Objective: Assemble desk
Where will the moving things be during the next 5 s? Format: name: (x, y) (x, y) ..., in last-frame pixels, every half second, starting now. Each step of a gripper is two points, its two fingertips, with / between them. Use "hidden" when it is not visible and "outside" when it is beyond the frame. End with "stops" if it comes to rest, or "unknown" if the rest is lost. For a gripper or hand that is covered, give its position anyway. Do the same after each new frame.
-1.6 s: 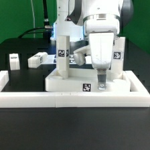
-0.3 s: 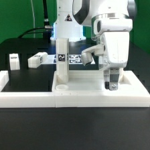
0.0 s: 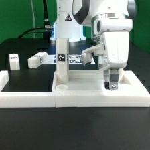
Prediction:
gripper: (114, 90)/(109, 89) (91, 55)/(89, 58) (82, 42)/(87, 48) (39, 17)/(57, 25) (22, 19)/(46, 25) (14, 32)/(39, 35) (23, 42)/(46, 43) (23, 44)/(43, 42) (25, 46)/(43, 44) (22, 50)/(39, 49) (25, 57)/(41, 58)

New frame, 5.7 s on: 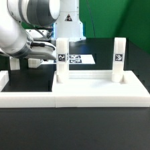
white desk leg: (37, 60) (38, 60) (38, 60) (38, 50) (34, 40) (25, 39) (15, 29) (56, 25) (79, 31) (97, 36) (115, 41)
gripper: (28, 58)/(44, 59) (32, 59)/(40, 59) (32, 59)/(40, 59) (29, 47)/(37, 47) (28, 36)/(36, 35) (17, 28)/(27, 27) (9, 20)/(19, 19) (45, 2)/(58, 1) (68, 13)/(80, 12) (114, 27)/(126, 27) (113, 27)/(125, 26)

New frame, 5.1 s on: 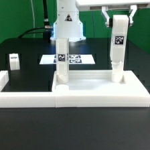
white desk leg: (119, 41) (128, 52) (130, 60) (131, 62) (131, 64) (130, 65) (130, 65) (129, 65) stops
gripper: (115, 27)/(127, 27) (123, 37)/(136, 36) (125, 44)/(138, 44) (127, 48)/(139, 48) (126, 49)/(139, 49) (125, 51)/(137, 51) (118, 51)/(144, 51) (117, 51)/(145, 51) (111, 47)/(139, 48) (113, 46)/(142, 48) (124, 52)/outside

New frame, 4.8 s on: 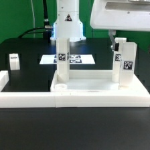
gripper: (119, 50)/(148, 52) (124, 53)/outside (128, 54)/(141, 55) (121, 55)/(130, 56) (121, 55)/(125, 57) (123, 55)/(149, 57) (119, 55)/(146, 56) (126, 55)/(139, 56) (123, 56)/(134, 58) (129, 56)/(134, 60) (130, 54)/(135, 60)

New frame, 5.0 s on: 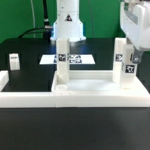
gripper: (130, 54)/(135, 60) (121, 51)/(141, 58) (119, 53)/(148, 56) (120, 54)/(144, 56) (125, 55)/(138, 56) (126, 56)/(138, 57) (126, 56)/(138, 57) (125, 55)/(134, 57) (131, 55)/(132, 57) (131, 55)/(140, 58) (125, 57)/(147, 59)

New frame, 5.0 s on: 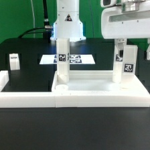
white desk top: (94, 83) (94, 83) (94, 83) (94, 83) (94, 83) (93, 83) (91, 82) (91, 83) (94, 83) (94, 83) (90, 82)
white desk leg: (63, 60) (63, 60) (63, 60) (63, 60) (63, 60) (62, 59) (60, 58) (59, 60) (63, 60) stops
white desk leg: (120, 60) (120, 60) (120, 60) (120, 60) (120, 60) (119, 59) (117, 58) (116, 60) (119, 60) stops
white desk leg: (129, 68) (129, 68) (129, 68) (129, 69) (128, 69) (128, 69) (126, 69) (124, 68) (126, 68) (126, 68) (123, 69)
gripper: (125, 57)/(147, 59) (117, 57)/(145, 57) (122, 57)/(135, 57) (124, 57)/(127, 59) (124, 57)/(125, 59) (131, 56)/outside (114, 60)/(143, 58) (114, 62)/(141, 61) (120, 62)/(133, 62) (121, 61)/(130, 62) (115, 60)/(119, 63)

